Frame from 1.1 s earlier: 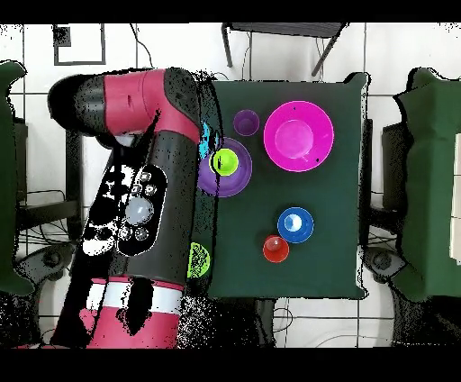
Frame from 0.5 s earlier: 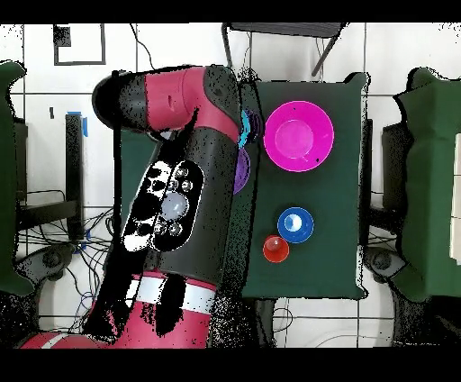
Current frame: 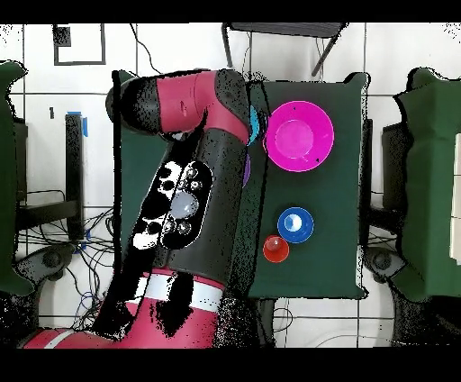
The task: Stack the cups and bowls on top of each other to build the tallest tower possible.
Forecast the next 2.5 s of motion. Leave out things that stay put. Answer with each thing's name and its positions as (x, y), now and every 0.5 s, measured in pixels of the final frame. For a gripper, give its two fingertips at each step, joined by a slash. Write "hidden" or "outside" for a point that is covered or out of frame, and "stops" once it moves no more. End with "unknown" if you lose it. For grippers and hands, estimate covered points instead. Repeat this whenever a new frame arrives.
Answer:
gripper: (230, 116)/(230, 116) (230, 126)/(230, 126) (228, 129)/(228, 129) (224, 128)/(224, 128) (223, 130)/(223, 130) (220, 143)/(220, 143)

